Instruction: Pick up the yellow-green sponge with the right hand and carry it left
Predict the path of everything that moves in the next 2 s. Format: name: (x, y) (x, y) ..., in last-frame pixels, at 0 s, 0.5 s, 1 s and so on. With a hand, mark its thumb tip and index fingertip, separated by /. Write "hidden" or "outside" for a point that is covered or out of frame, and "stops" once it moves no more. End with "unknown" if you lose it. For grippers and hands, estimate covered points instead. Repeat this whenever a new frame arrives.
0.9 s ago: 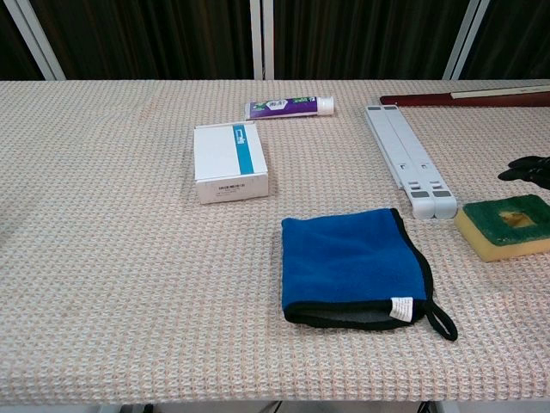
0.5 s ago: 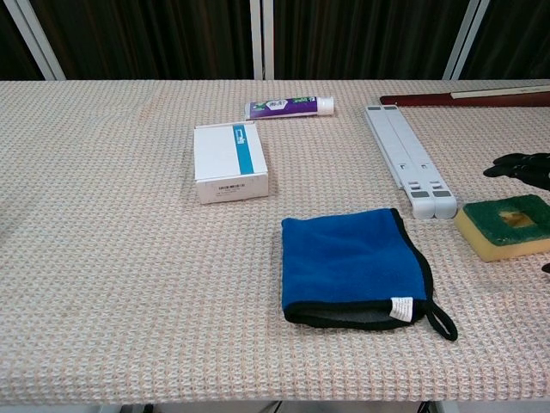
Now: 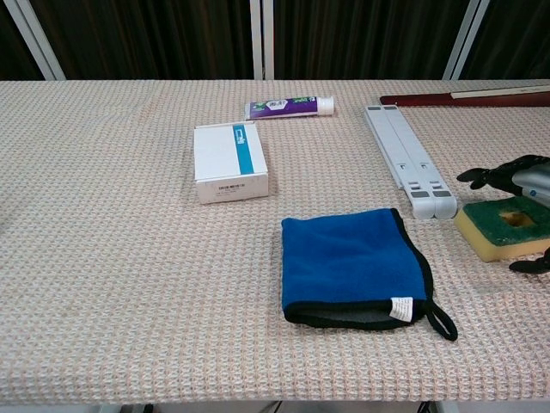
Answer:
yellow-green sponge: (509, 227) (525, 229) (437, 153) (349, 138) (311, 151)
right robot hand: (510, 267)/(457, 178) (511, 251)/(486, 202) (418, 173)/(397, 127) (335, 161)/(308, 110) (318, 168)/(277, 98)

